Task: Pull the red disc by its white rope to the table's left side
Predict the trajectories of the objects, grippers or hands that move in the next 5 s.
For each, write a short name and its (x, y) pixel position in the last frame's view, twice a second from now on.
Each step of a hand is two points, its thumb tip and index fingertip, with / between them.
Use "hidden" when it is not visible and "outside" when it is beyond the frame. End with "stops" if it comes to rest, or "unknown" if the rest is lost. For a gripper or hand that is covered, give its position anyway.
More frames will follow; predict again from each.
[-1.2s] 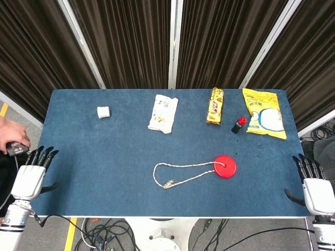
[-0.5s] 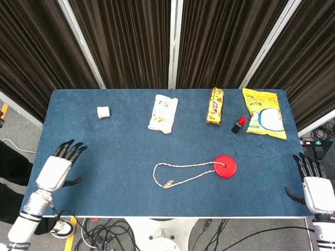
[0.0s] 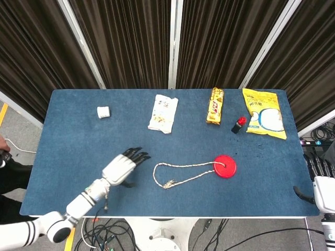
red disc: (225, 166) (225, 166) (225, 166) (225, 166) (224, 166) (213, 165) (162, 158) (119, 152) (106, 151) stops
white rope: (183, 174) (183, 174) (183, 174) (183, 174) (184, 172) (175, 161) (123, 148) (76, 143) (74, 143) (91, 147) (102, 153)
left robot hand: (133, 186)/(151, 157) (158, 181)/(178, 157) (164, 177)/(180, 156) (164, 176)/(175, 161) (158, 173)/(164, 164) (140, 163)/(144, 157) (88, 147)/(90, 141) (41, 144)/(44, 137) (50, 144)/(53, 136) (84, 148)/(89, 136) (95, 155)/(101, 133)
right robot hand: (294, 187)/(304, 154) (303, 187)/(317, 156) (305, 188)/(321, 157) (306, 188)/(321, 157) (304, 188)/(318, 157) (303, 187)/(316, 156) (300, 186)/(311, 156) (299, 186)/(310, 155) stops
human hand: (2, 153)/(10, 150) (6, 175)/(9, 166) (7, 146)/(17, 145) (7, 158)/(12, 152) outside (2, 160)/(10, 162) (6, 139)/(16, 138) (6, 123)/(16, 122) (3, 144)/(12, 144) (2, 155)/(10, 156) (7, 137)/(15, 137)

